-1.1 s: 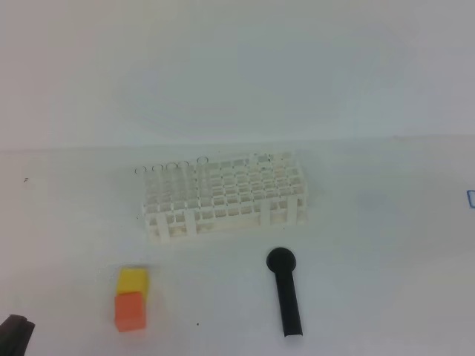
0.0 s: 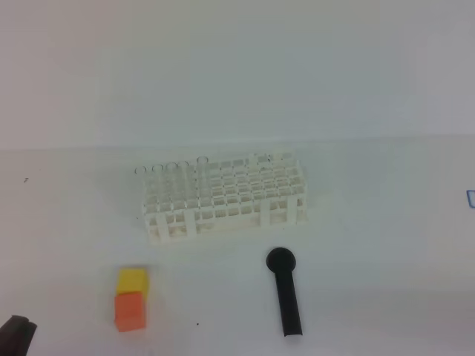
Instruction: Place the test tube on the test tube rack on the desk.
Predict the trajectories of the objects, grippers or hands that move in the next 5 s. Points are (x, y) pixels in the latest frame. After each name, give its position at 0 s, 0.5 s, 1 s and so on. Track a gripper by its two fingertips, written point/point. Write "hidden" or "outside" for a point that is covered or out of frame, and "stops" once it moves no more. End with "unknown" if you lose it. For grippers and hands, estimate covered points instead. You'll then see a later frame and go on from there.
left gripper: (26, 318)/(32, 323) (26, 318)/(32, 323) (26, 318)/(32, 323) (26, 318)/(32, 323) outside outside (16, 348)/(22, 352) outside outside outside outside

